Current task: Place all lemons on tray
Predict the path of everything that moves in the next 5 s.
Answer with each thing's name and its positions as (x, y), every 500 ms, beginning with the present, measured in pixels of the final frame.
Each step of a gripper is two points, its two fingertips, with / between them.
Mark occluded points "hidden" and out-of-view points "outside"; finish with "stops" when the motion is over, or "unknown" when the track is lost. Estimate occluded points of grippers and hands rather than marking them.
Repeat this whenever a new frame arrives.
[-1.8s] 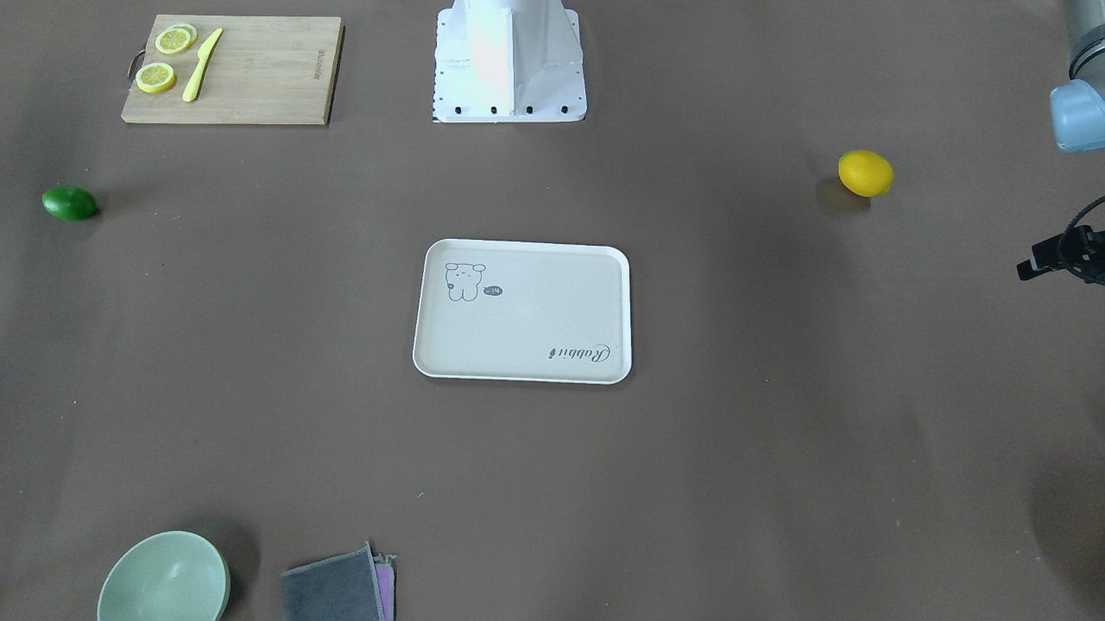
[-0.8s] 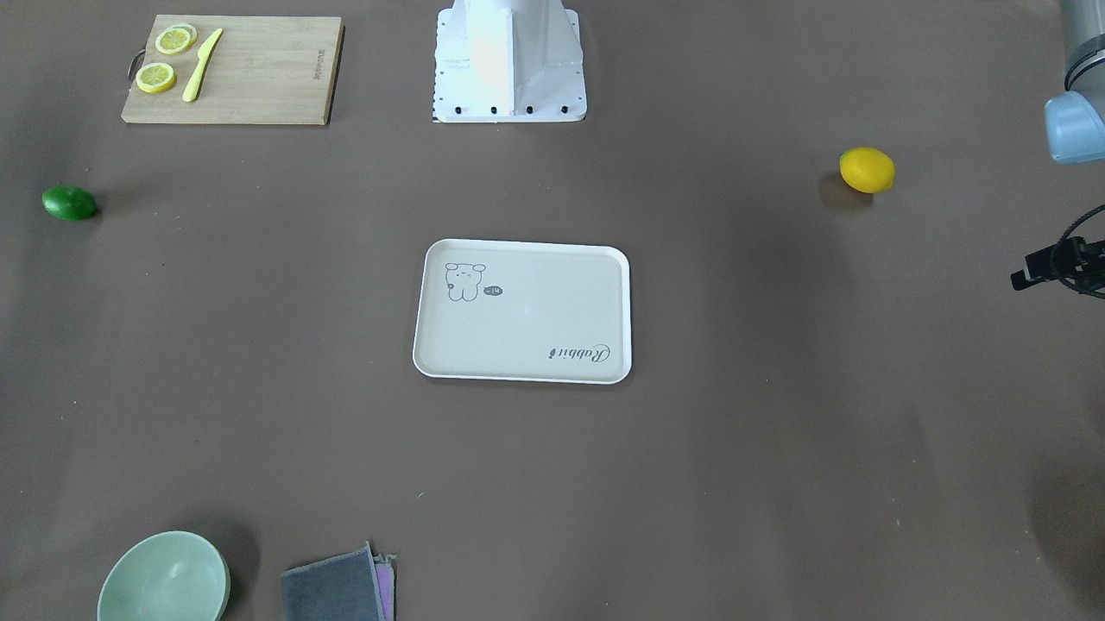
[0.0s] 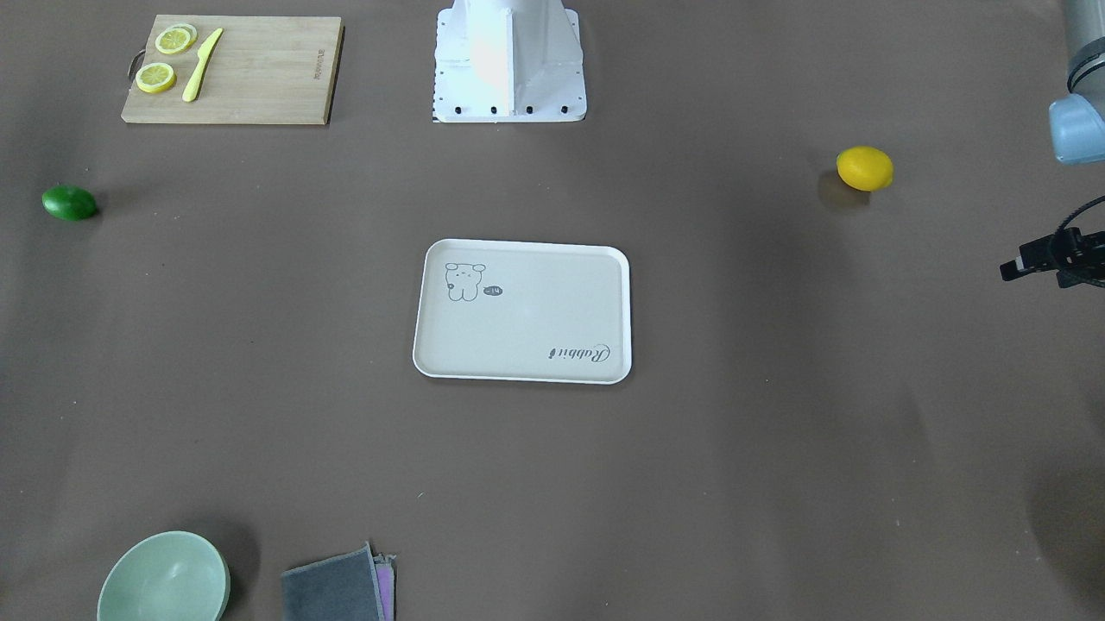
robot's left gripper: (1058, 282)/(1005, 274) (1049, 263)/(1001, 259) (1029, 223)/(989, 235) (977, 189)/(943, 205) (912, 174)/(867, 183) (900, 151)/(849, 144) (910, 157)/(860, 139) (899, 173)/(852, 144) (912, 198)/(877, 155) (910, 211)/(883, 164) (899, 210)/(876, 162)
robot's right gripper: outside outside (6, 240)/outside (11, 236)/outside stops

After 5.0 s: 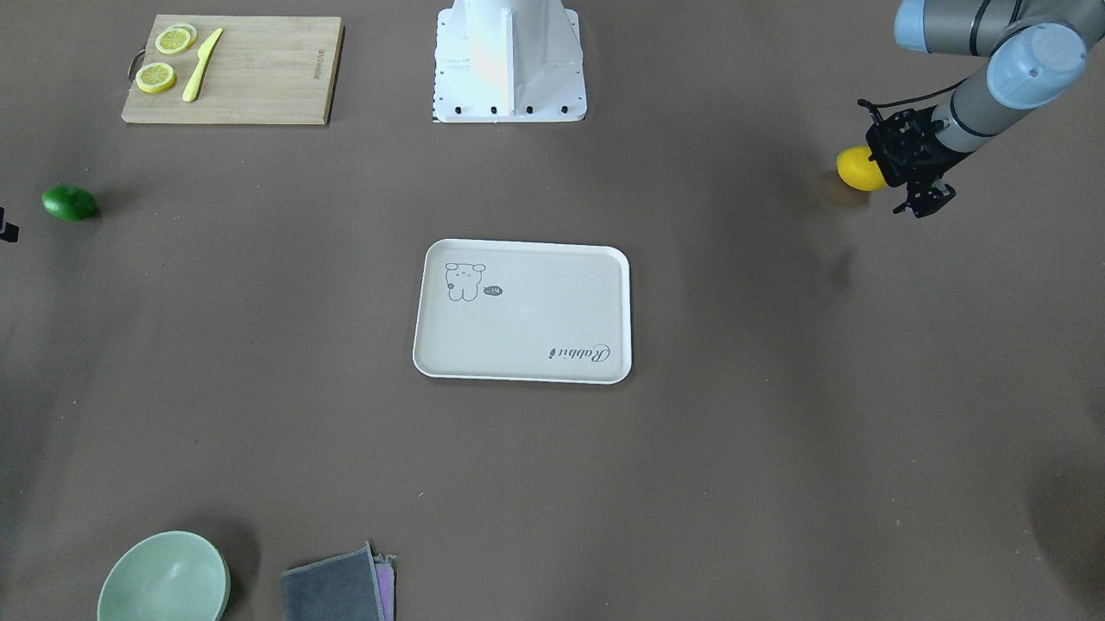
yellow lemon: (865, 167) (865, 167) (866, 168) (866, 168) (864, 169) (832, 167) (796, 170) (725, 205) (659, 242) (635, 254) (613, 263)
robot's left gripper: (897, 210)/(875, 162) (878, 201)/(861, 152) (877, 195)/(862, 146) (879, 195)/(866, 147) (876, 191)/(866, 150) (852, 173)/(843, 133) (807, 189)/(789, 149) (736, 214)/(707, 180) (680, 246)/(643, 220) (646, 274)/(606, 255) (606, 279)/(564, 266)

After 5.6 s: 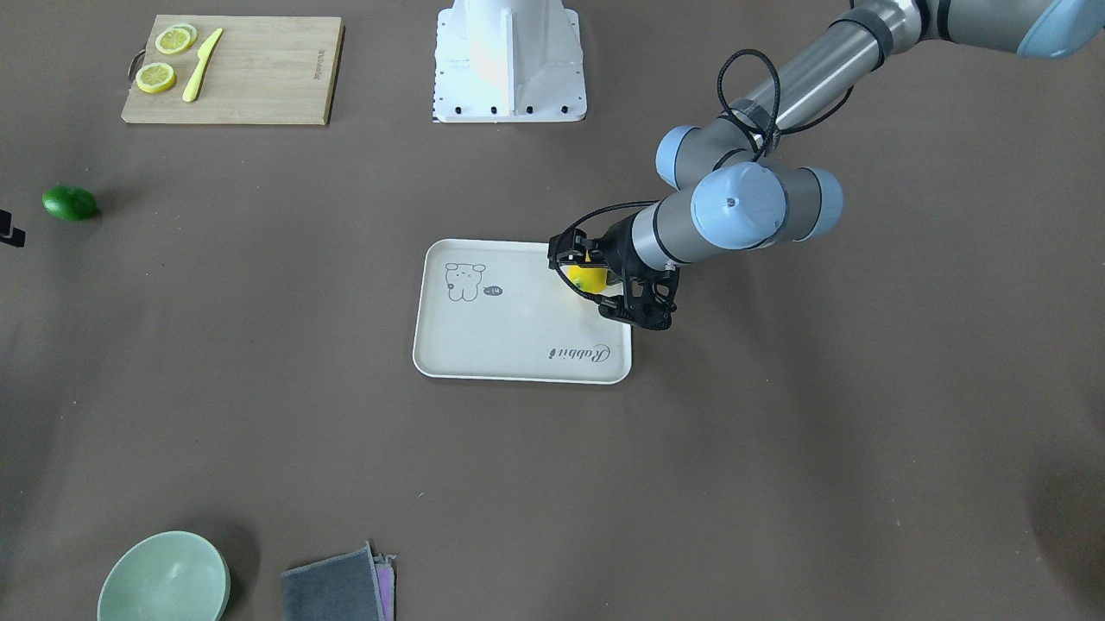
yellow lemon: (587, 273) (595, 277) (603, 281) (609, 284) (605, 280) stops
robot's left gripper: (606, 279)/(554, 263) (636, 303)/(581, 289) (745, 354)/(690, 350) (928, 392)/(869, 384) outside/(1056, 363) outside/(1070, 312) outside/(1062, 308) outside/(1055, 302) outside/(1053, 296) stops
robot's right gripper: (23, 239)/outside (25, 241)/outside (25, 241)/outside (26, 241)/outside (29, 242)/outside (72, 270)/(5, 271) (123, 264)/(54, 266) (96, 215)/(25, 224) (69, 180)/(3, 205) (63, 174)/(14, 215) (66, 163)/(30, 206)

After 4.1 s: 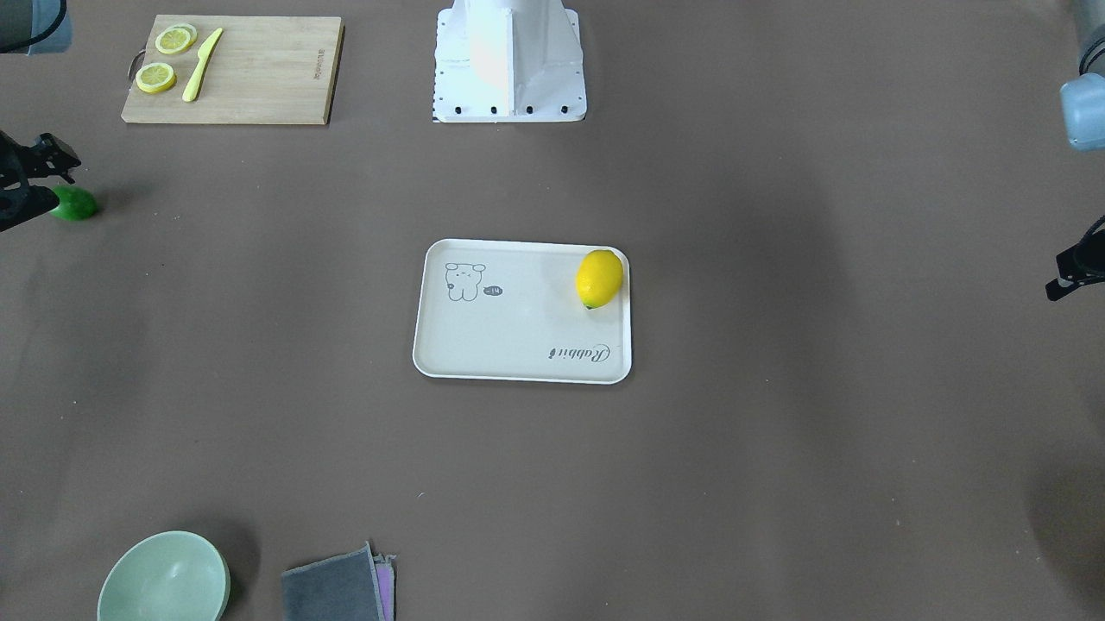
green lime: (69, 204) (69, 204) (69, 204) (69, 204) (69, 204) (69, 204) (69, 203) (71, 203) (72, 202) (116, 206) (183, 214)
robot's right gripper: (68, 179)/(4, 206) (63, 173)/(16, 214) (66, 163)/(30, 207) (62, 168)/(31, 212) (74, 173)/(45, 217) (70, 175)/(43, 220) (69, 179)/(44, 223) (73, 178)/(49, 222) (74, 187)/(59, 215) (94, 191)/(76, 218) (143, 200)/(119, 227)

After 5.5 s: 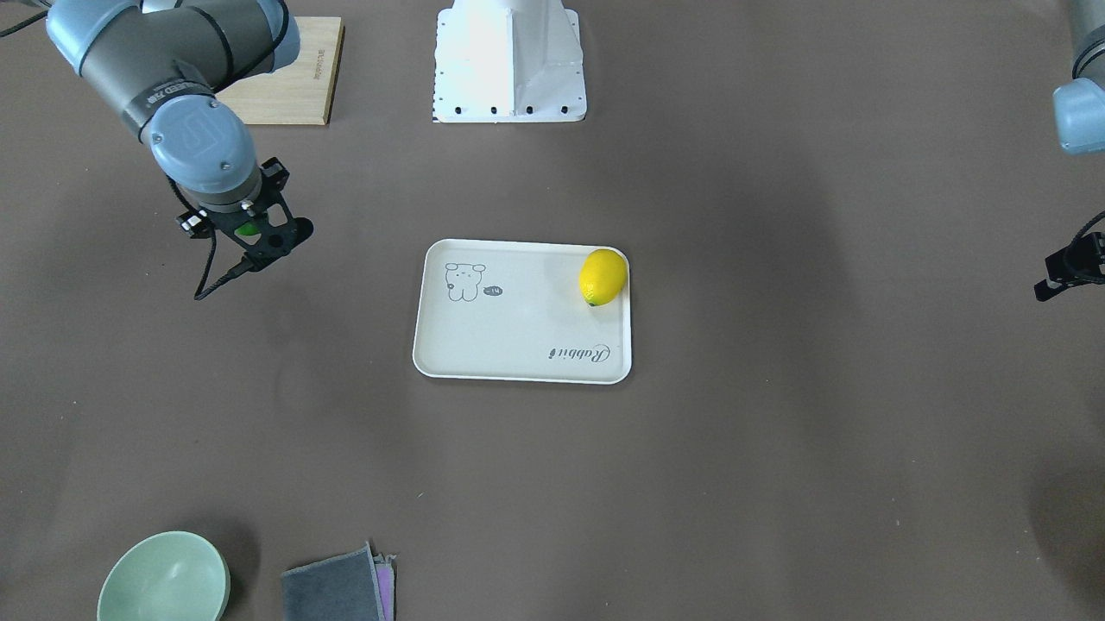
green lime: (243, 221) hidden hidden hidden (480, 283) (495, 278) stops
robot's left gripper: outside/(1041, 295) outside/(1041, 295) outside/(1040, 295) outside/(1040, 294) outside/(1040, 294) outside/(1040, 293) outside/(1074, 283) outside outside outside outside
robot's right gripper: (261, 202)/(229, 222) (425, 228)/(392, 240) (503, 255)/(467, 264) (506, 268)/(446, 279) (392, 285)/(327, 295) (162, 305)/(88, 322) outside outside outside stops

